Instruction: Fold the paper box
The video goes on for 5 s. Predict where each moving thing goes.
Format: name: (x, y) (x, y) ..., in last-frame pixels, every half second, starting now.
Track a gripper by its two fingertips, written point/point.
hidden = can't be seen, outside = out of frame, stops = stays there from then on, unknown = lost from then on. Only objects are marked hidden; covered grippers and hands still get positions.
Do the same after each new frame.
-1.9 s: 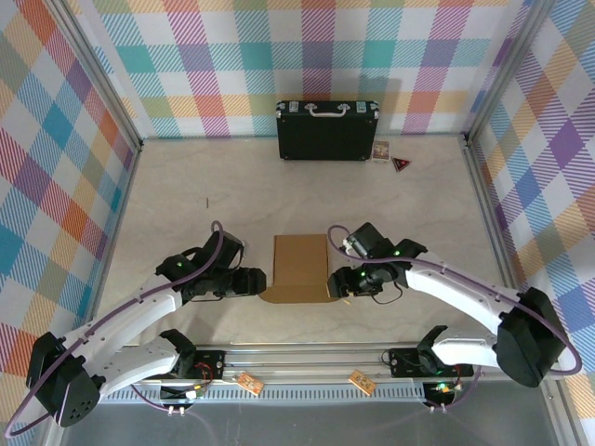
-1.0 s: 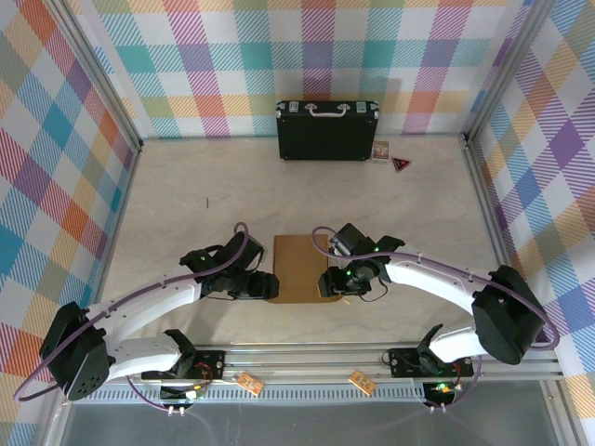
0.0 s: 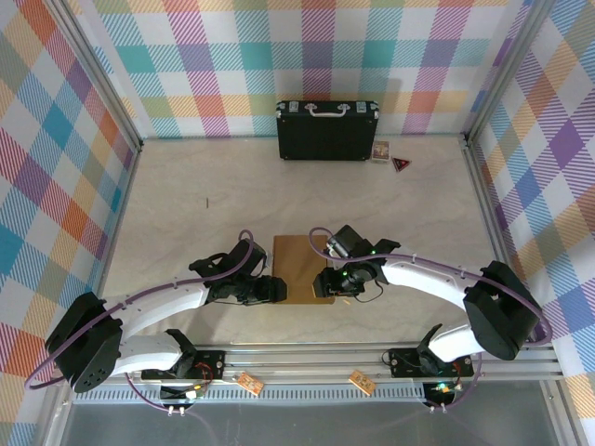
robot's left gripper: (269, 298)/(285, 296) (272, 298)/(284, 296) (273, 297)/(281, 295) (278, 293)/(278, 293) (277, 292)/(277, 292) (276, 292)/(276, 292) (276, 292)/(276, 292) (276, 291)/(276, 291) (273, 293)/(273, 293) (271, 294)/(274, 292) (252, 295)/(269, 291)
robot's right gripper: (317, 294)/(331, 294) (318, 297)/(330, 297) (319, 297)/(327, 297) (319, 297)/(328, 298) (318, 294)/(329, 295) (321, 299)/(331, 300) (318, 297)/(327, 298) (317, 296)/(321, 296) (317, 296)/(317, 296) (315, 295)/(321, 296) (321, 288)/(335, 289)

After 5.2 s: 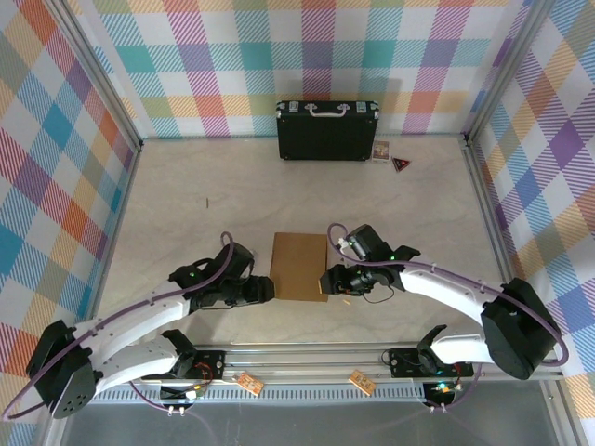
robot's left gripper: (256, 295)/(271, 293) (266, 292)/(275, 291) stops
robot's right gripper: (321, 290)/(332, 291) (319, 293)/(328, 294) (317, 292)/(325, 293) (318, 294)/(327, 295) (319, 289)/(331, 290) (316, 290)/(326, 291) (317, 291)/(327, 292) (318, 281)/(332, 280) (310, 257)/(325, 254) (308, 245)/(325, 242) (324, 276)/(339, 275)

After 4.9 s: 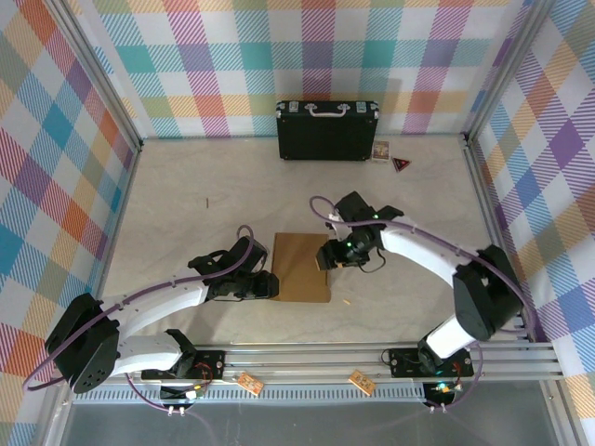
robot's right gripper: (321, 267)/(338, 265) (316, 295)/(329, 295) (316, 295)/(321, 295) (316, 295)/(317, 295) (313, 300)/(319, 301) (316, 302)/(317, 302) (319, 298)/(330, 299) stops

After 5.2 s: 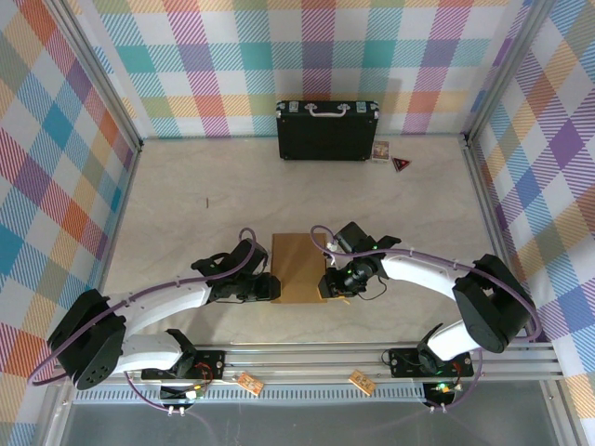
brown cardboard box: (298, 269) (298, 266) (299, 265) (299, 265) (299, 265) (299, 265) (299, 264) (299, 263) (299, 261) stops
robot's right gripper: (321, 297)/(328, 296) (322, 294)/(330, 294) (325, 291)/(333, 290) (322, 263)/(333, 261) (318, 258)/(332, 255) (316, 257)/(329, 255) (315, 257)/(328, 255) (315, 257)/(328, 255) (317, 256)/(331, 254) (329, 279)/(344, 278) (319, 281)/(333, 281)

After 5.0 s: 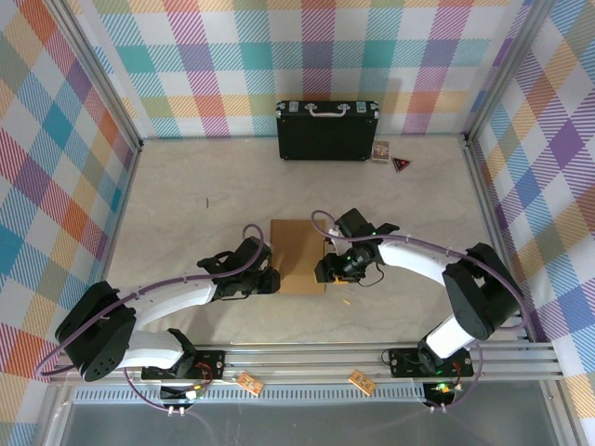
robot's right gripper: (318, 281)/(332, 281) (314, 279)/(326, 280) (313, 279)/(324, 280) (318, 263)/(332, 261) (302, 232)/(315, 227) stops

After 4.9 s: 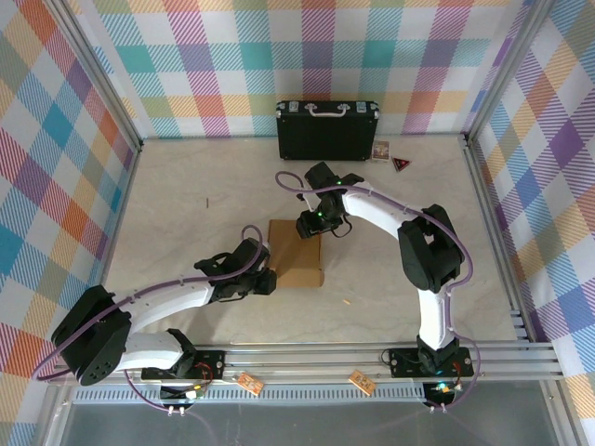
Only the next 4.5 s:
robot's right gripper: (303, 236)/(316, 231) (303, 236)/(316, 231) (303, 236)/(315, 231) (303, 236)/(315, 231) (303, 236)/(315, 231) (303, 236)/(315, 231) (304, 237)/(318, 232) (331, 253)/(360, 244) (316, 278)/(337, 272) (311, 277)/(333, 270)

